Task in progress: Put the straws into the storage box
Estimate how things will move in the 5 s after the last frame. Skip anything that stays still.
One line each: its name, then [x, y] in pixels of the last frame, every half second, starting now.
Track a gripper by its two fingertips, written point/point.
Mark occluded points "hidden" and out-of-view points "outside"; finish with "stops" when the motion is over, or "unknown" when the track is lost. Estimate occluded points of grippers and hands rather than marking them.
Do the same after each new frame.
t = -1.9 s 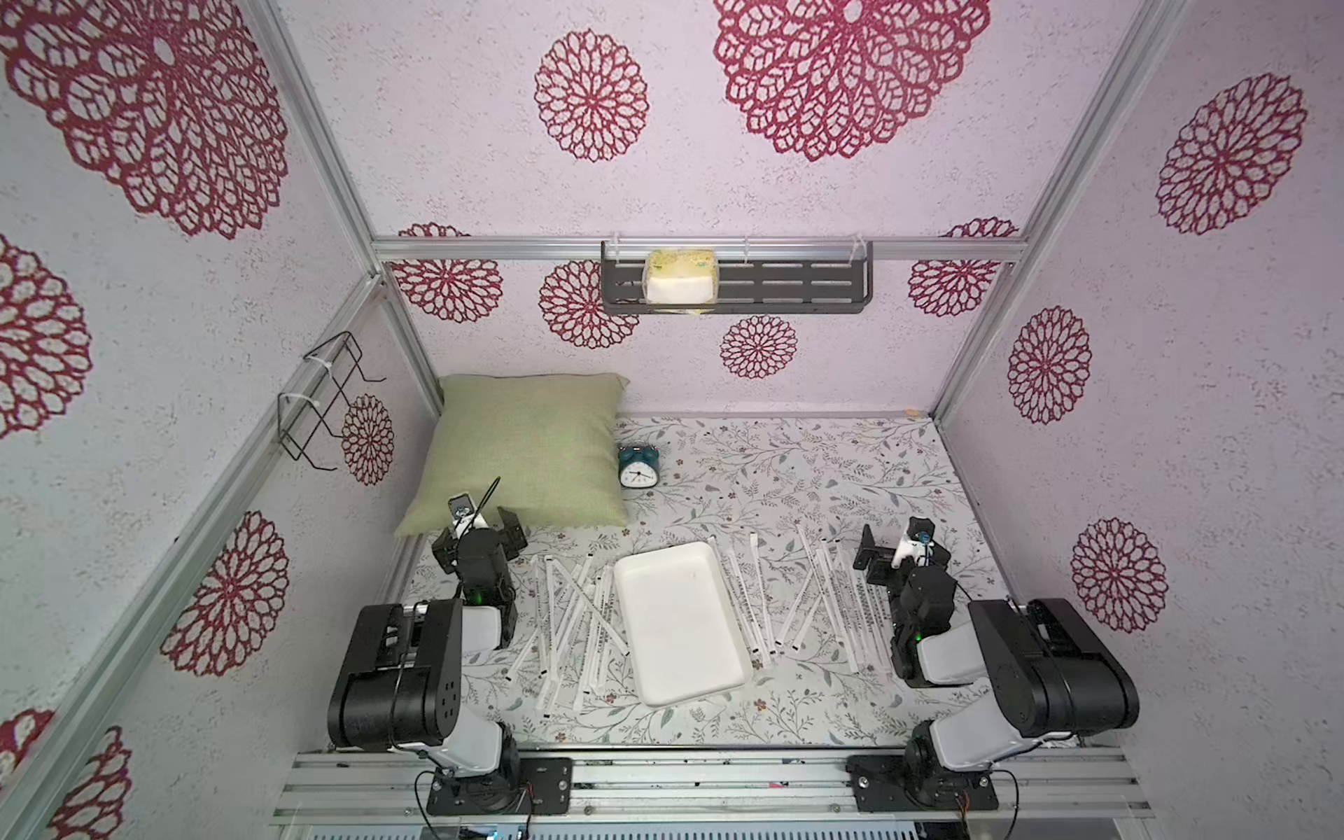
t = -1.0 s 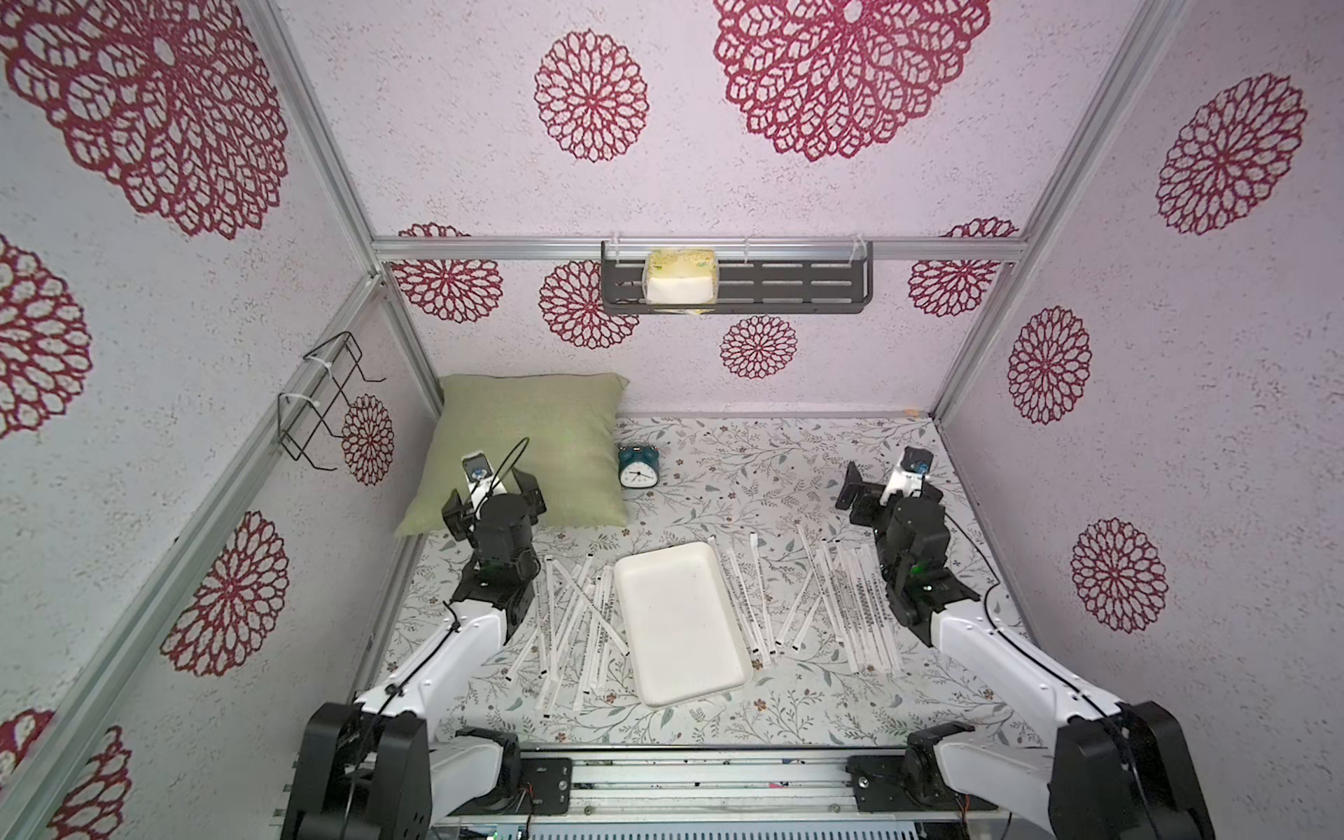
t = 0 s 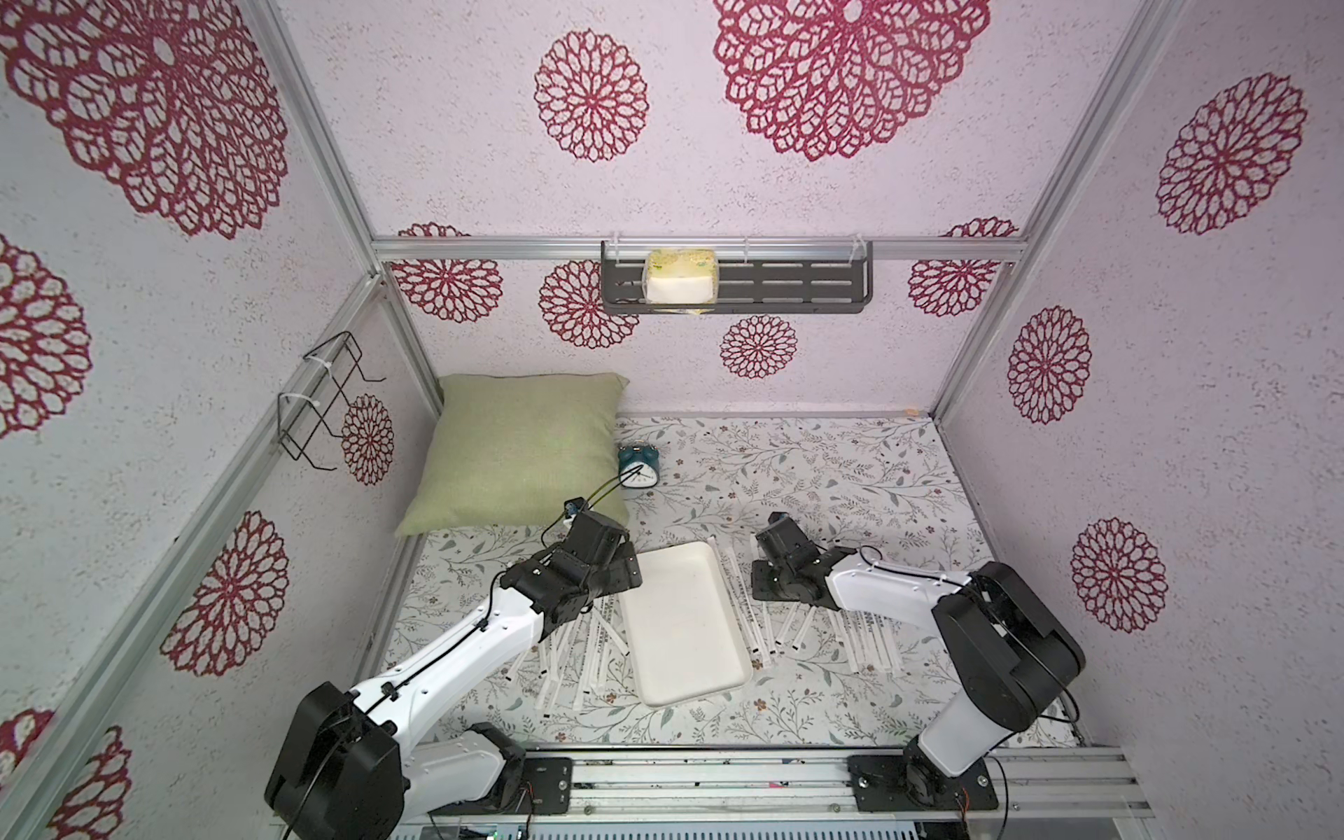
paper-wrapped straw: [590, 605] [590, 605] [590, 605] [590, 605] [590, 605] [590, 605] [590, 605] [590, 605] [593, 606] [642, 582] [702, 601]
robot's left gripper: [586, 573]/[633, 560] [600, 588]/[638, 573] [612, 600]/[644, 584] [609, 597]/[642, 582] [576, 587]/[602, 573] [574, 616]/[594, 602] [581, 608]/[598, 598] [585, 603]/[596, 597] [590, 601]/[596, 598] [604, 565]/[610, 563] [708, 590]/[714, 589]
robot's right gripper: [757, 582]/[770, 583] [749, 566]/[751, 566] [694, 609]/[696, 609] [721, 604]/[724, 604] [718, 601]/[733, 599] [713, 579]/[729, 579] [729, 592]/[744, 593] [730, 594]/[744, 594] [732, 595]/[745, 595] [742, 582]/[754, 583] [798, 565]/[810, 569]

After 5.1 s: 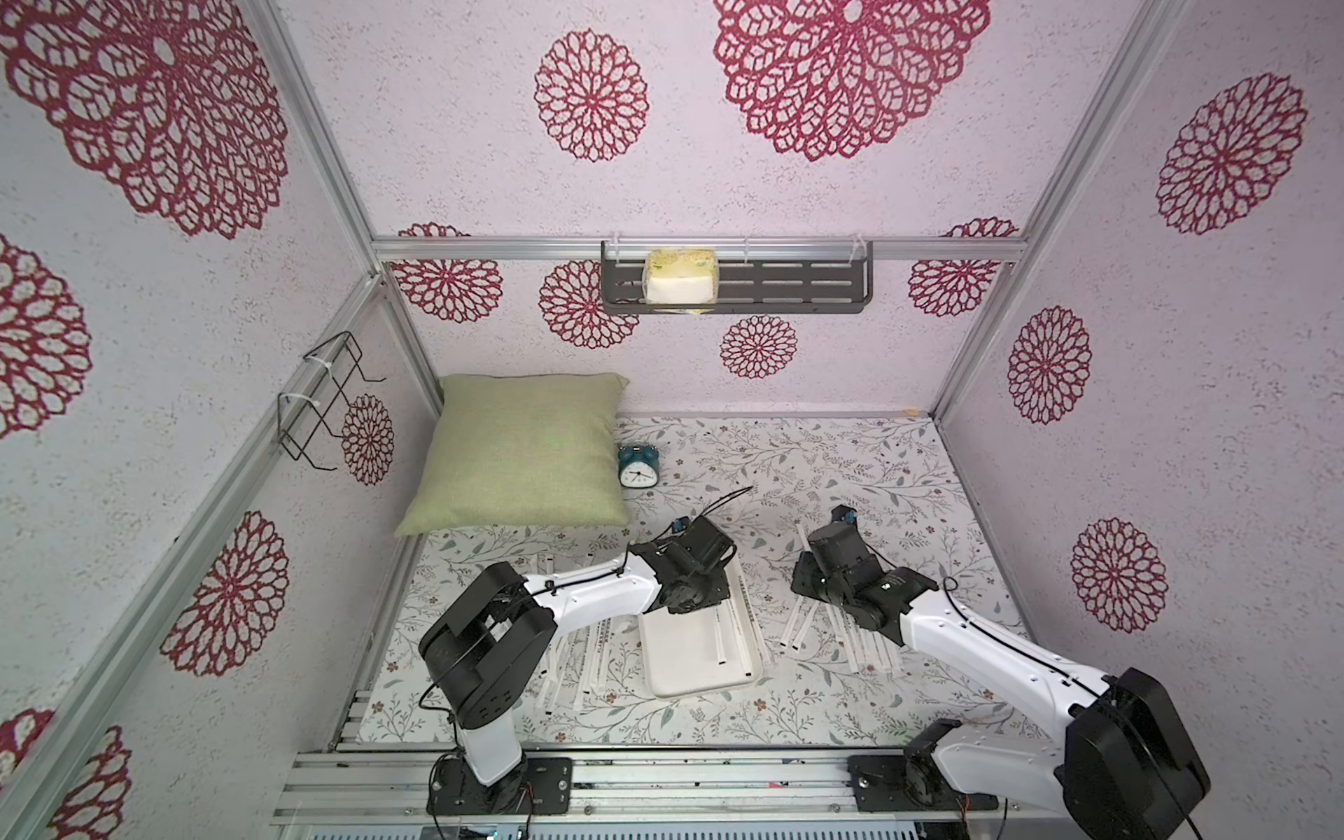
paper-wrapped straw: [762, 592] [762, 592] [762, 592] [762, 592] [762, 592] [764, 596] [752, 584] [710, 615] stops
robot's left gripper: [711, 593]/[717, 591] [722, 603]/[728, 601] [716, 604]/[725, 600] [681, 573]/[714, 565] [602, 580]/[638, 567] [590, 583]/[626, 570] stops
robot's right gripper: [797, 568]/[809, 572] [791, 571]/[802, 575] [789, 571]/[800, 575] [772, 597]/[784, 598] [743, 607]/[759, 606] [754, 603]/[759, 603] [744, 579]/[747, 579] [700, 615]/[703, 614] [704, 614]/[708, 614] [705, 615]/[713, 614] [743, 581]/[756, 582]

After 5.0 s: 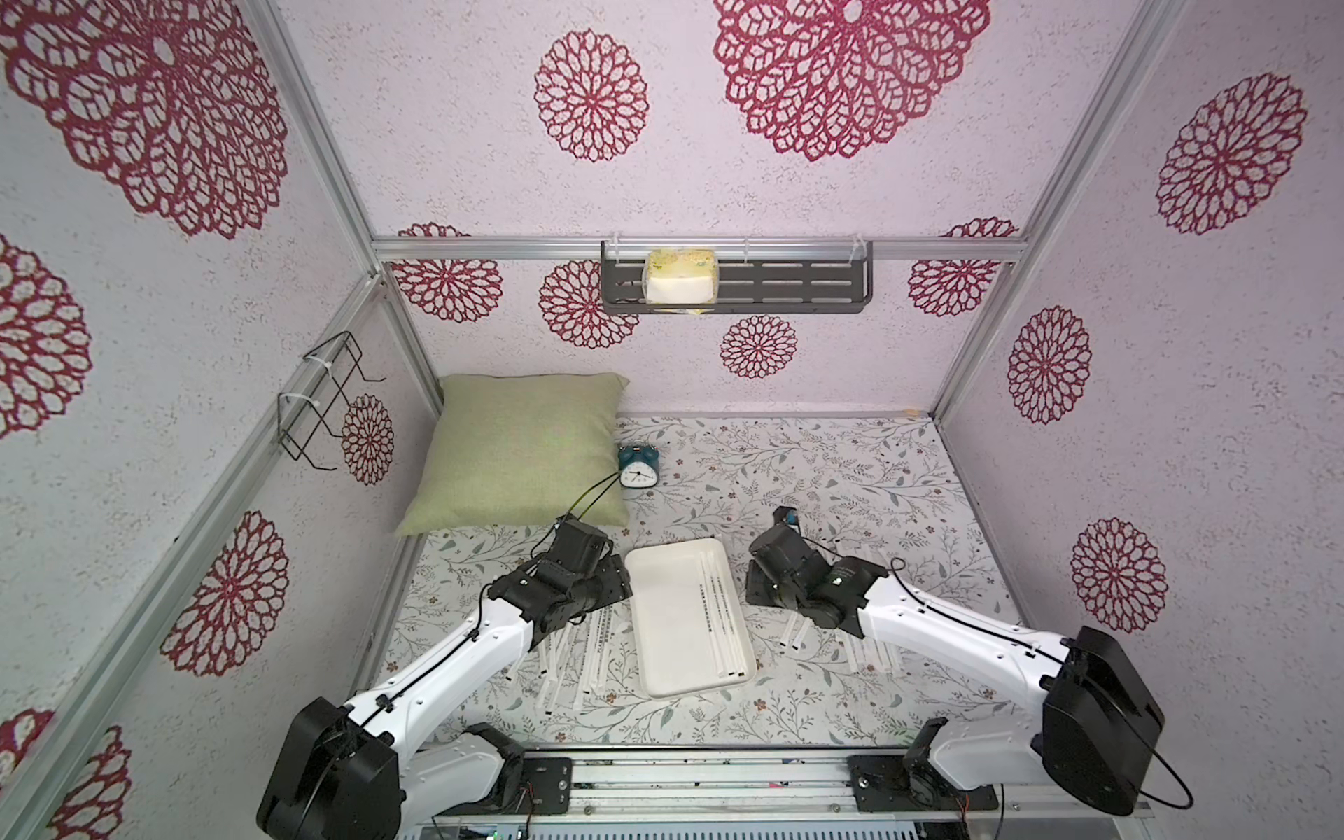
paper-wrapped straw: [750, 601] [745, 599] [738, 596] [729, 588] [694, 588] [685, 619] [691, 619] [691, 619] [701, 613] [709, 610] [715, 609]
robot's left gripper: [592, 590]/[628, 576] [605, 603]/[642, 590] [605, 606]/[640, 593] [611, 604]/[645, 591] [582, 587]/[617, 570] [581, 603]/[615, 585] [583, 600]/[616, 583] [600, 599]/[637, 585] [596, 598]/[634, 584] [599, 605]/[620, 599] [606, 619]/[620, 616]
robot's right gripper: [750, 580]/[763, 581] [745, 610]/[766, 609] [731, 607]/[751, 605] [754, 602]/[759, 602] [675, 607]/[679, 607] [686, 630]/[689, 630] [686, 629]/[698, 629] [722, 585]/[742, 585] [728, 590]/[742, 589] [737, 572]/[756, 573] [744, 570]/[763, 571]

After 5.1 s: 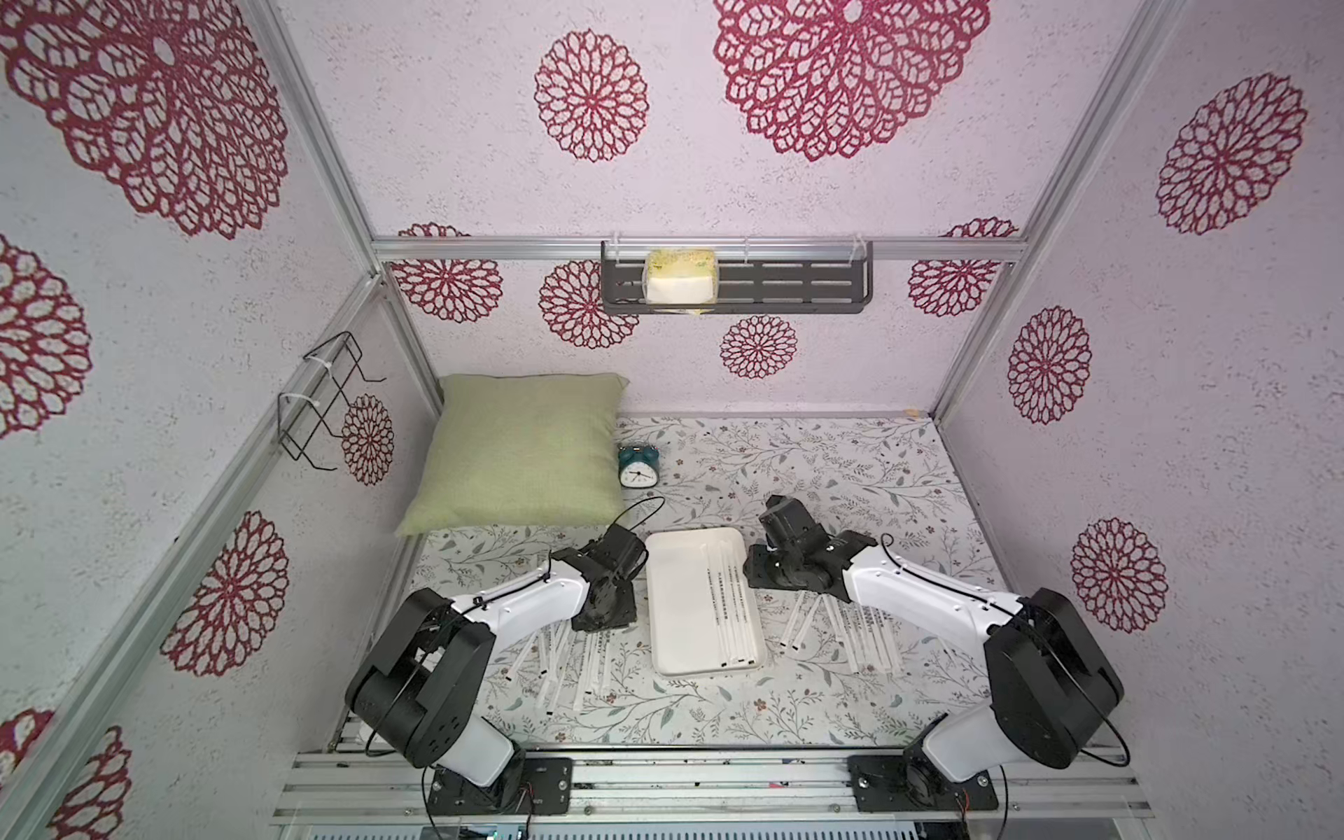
paper-wrapped straw: [605, 630] [615, 628] [689, 571] [706, 603] stops
paper-wrapped straw: [596, 632] [596, 632] [596, 632] [596, 632] [596, 632] [596, 632] [596, 632] [596, 632] [596, 632] [611, 622] [679, 587]
robot's left gripper: [606, 620]/[620, 618] [613, 618]/[616, 617] [686, 557]/[690, 556] [701, 592]/[705, 591] [706, 589]/[714, 587] [704, 590]/[714, 588] [618, 585]/[646, 579] [601, 619]/[619, 618] [600, 625]/[613, 624] [611, 613]/[612, 613] [687, 570]/[688, 570]
robot's right gripper: [744, 569]/[763, 571] [746, 567]/[765, 569] [767, 557]/[784, 560] [771, 563]/[789, 566] [771, 562]/[788, 564] [771, 562]/[788, 564] [765, 562]/[782, 565] [755, 570]/[771, 572] [756, 568]/[779, 571] [775, 553]/[805, 559] [772, 567]/[797, 571]

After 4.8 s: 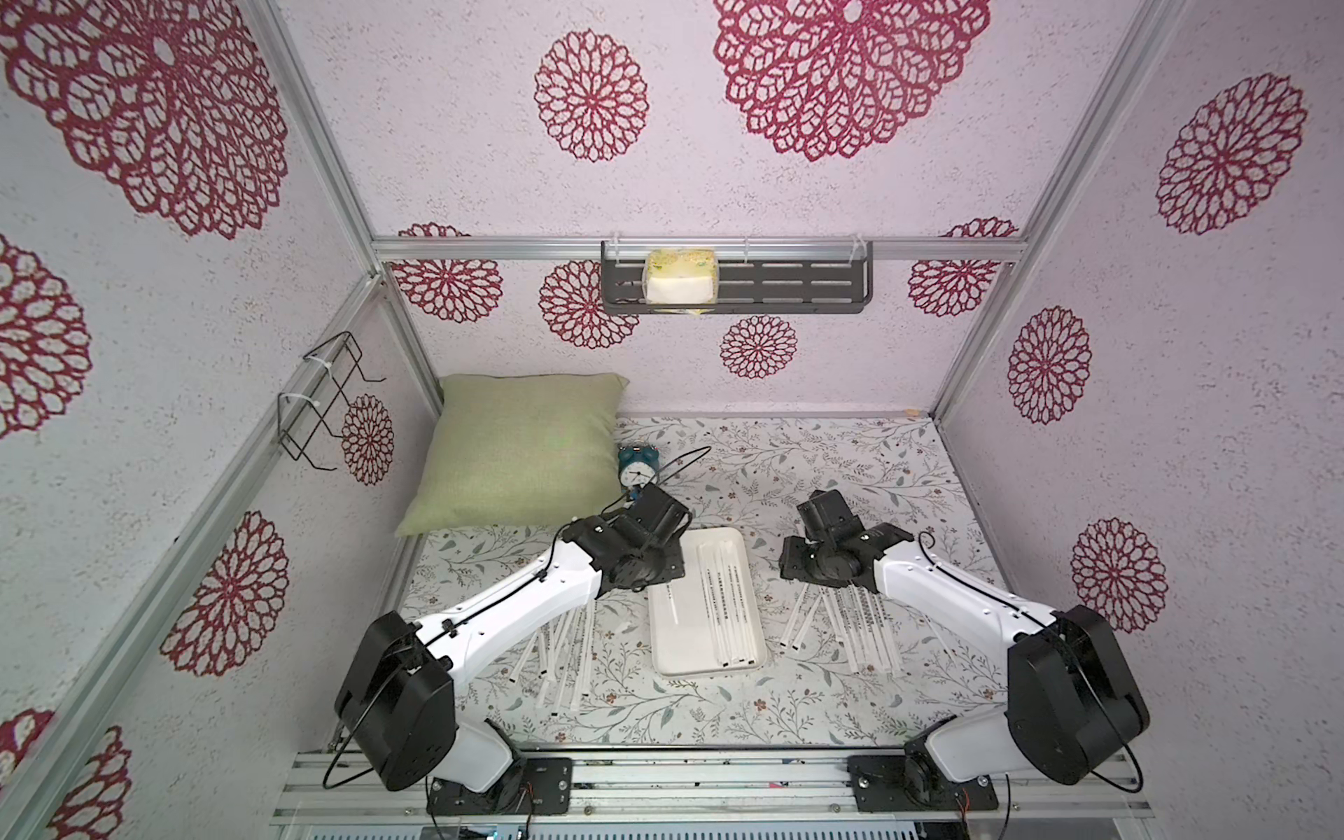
paper-wrapped straw: [666, 575] [694, 599] stops
paper-wrapped straw: [588, 636] [588, 636] [588, 636] [588, 636] [588, 636] [588, 636] [588, 636] [593, 635] [645, 599] [684, 596] [691, 605]
robot's left gripper: [664, 564]/[666, 564] [689, 587]/[690, 586] [695, 591]/[697, 590] [698, 592]/[702, 592] [695, 585]/[707, 584] [602, 596]/[622, 593] [588, 625]/[601, 624] [591, 632]/[597, 631] [631, 584]/[635, 583] [684, 593]/[689, 593] [691, 598]/[696, 597]
robot's right gripper: [780, 563]/[807, 569] [746, 586]/[770, 590] [743, 602]/[765, 605] [742, 602]/[764, 605] [742, 602]/[763, 605] [740, 596]/[761, 599] stops

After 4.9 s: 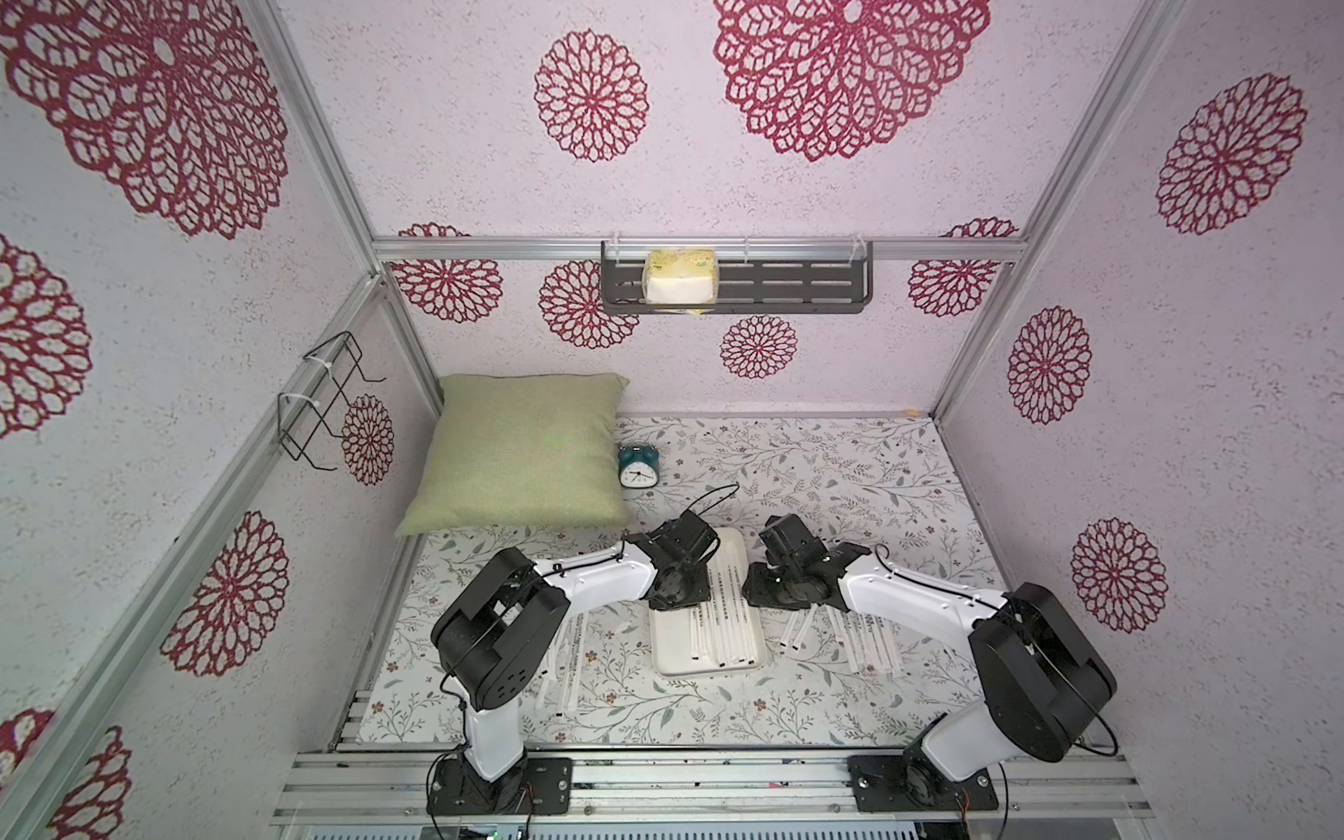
paper-wrapped straw: [800, 596] [800, 596] [800, 596] [800, 596] [796, 596] [777, 595] [766, 590] [766, 590] [769, 589] [743, 588] [698, 611]
robot's left gripper: [691, 598]/[696, 597] [687, 599]/[699, 597] [642, 533]/[684, 531] [593, 563]/[640, 558] [600, 564]/[646, 557] [599, 571]/[644, 565] [598, 574]/[643, 566] [604, 582]/[647, 573] [606, 582]/[649, 574] [605, 585]/[647, 576] [585, 578]/[627, 566]
robot's right gripper: [743, 592]/[762, 594] [743, 592]/[764, 594] [798, 560]/[815, 562] [795, 588]/[810, 593] [796, 594]/[803, 596] [771, 586]/[774, 587] [754, 563]/[760, 564] [770, 581]/[784, 583] [764, 573]/[771, 574] [758, 567]/[760, 567] [679, 604]/[680, 604]

